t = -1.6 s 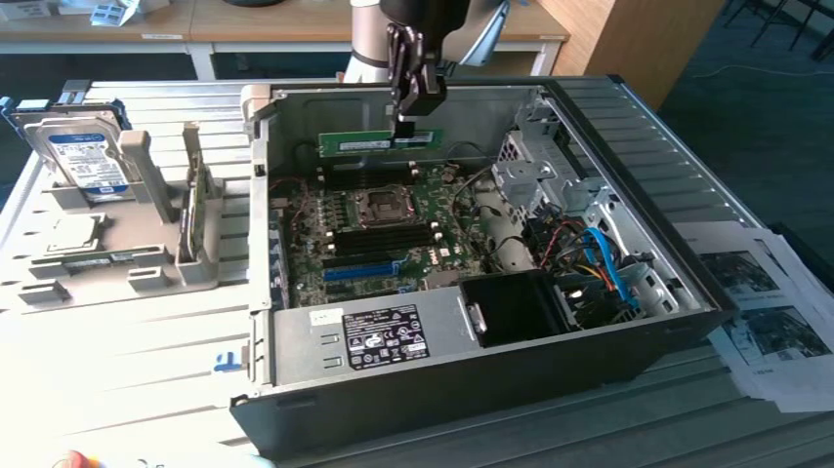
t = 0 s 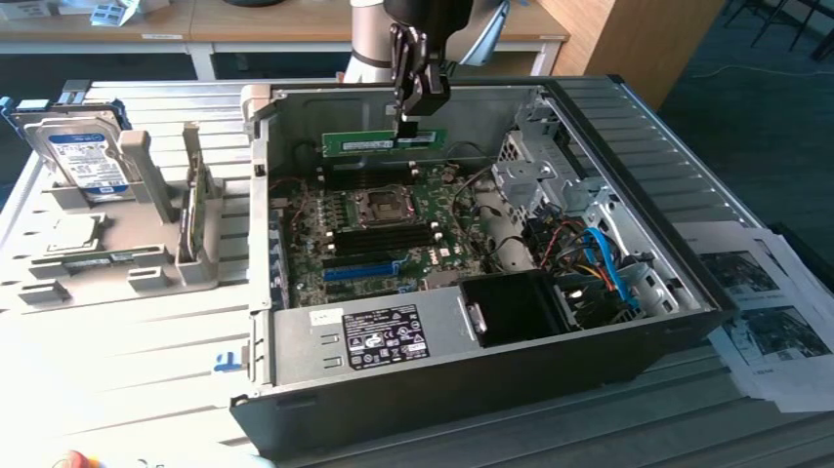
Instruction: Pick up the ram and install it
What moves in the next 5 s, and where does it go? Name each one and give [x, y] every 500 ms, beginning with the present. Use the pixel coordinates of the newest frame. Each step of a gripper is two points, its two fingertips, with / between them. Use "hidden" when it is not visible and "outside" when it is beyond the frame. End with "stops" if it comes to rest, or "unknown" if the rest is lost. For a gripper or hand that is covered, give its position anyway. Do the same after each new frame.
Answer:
green RAM stick: [384, 143] [384, 144] [384, 146] [384, 150] [383, 153] [383, 156] [383, 160] [383, 163] [382, 166] [382, 170] [382, 173]
black robot gripper: [408, 138]/[407, 133] [408, 139]/[407, 134] [408, 141]/[406, 136] [407, 145]/[406, 140] [406, 148]/[405, 143] [405, 151]/[404, 146] [405, 155]/[404, 149] [405, 158]/[403, 153] [404, 161]/[403, 156] [404, 165]/[403, 160] [404, 168]/[402, 163]

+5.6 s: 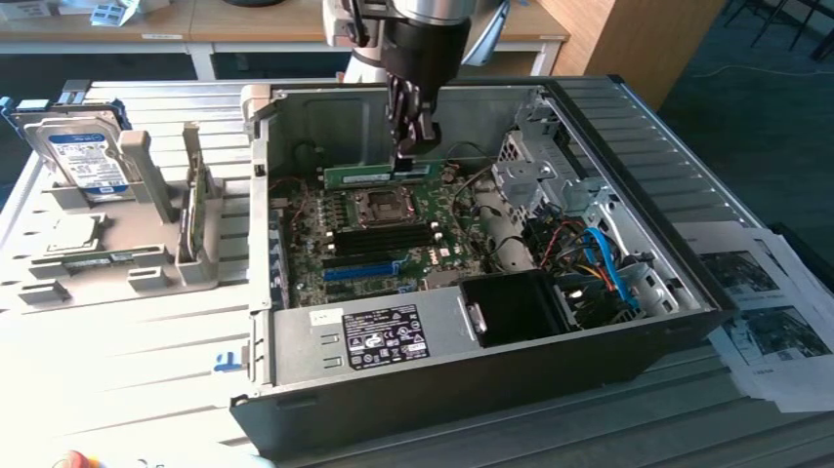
green RAM stick: [382, 177] [381, 179] [380, 182] [380, 185] [380, 188] [380, 190] [380, 194] [380, 197] [380, 200] [381, 203] [382, 207]
black robot gripper: [403, 172]/[401, 166] [403, 174]/[401, 169] [402, 177]/[401, 171] [402, 179]/[401, 174] [402, 182]/[400, 177] [401, 185]/[400, 180] [401, 188]/[399, 183] [400, 192]/[399, 187] [400, 195]/[399, 189] [400, 198]/[399, 193] [400, 202]/[399, 196]

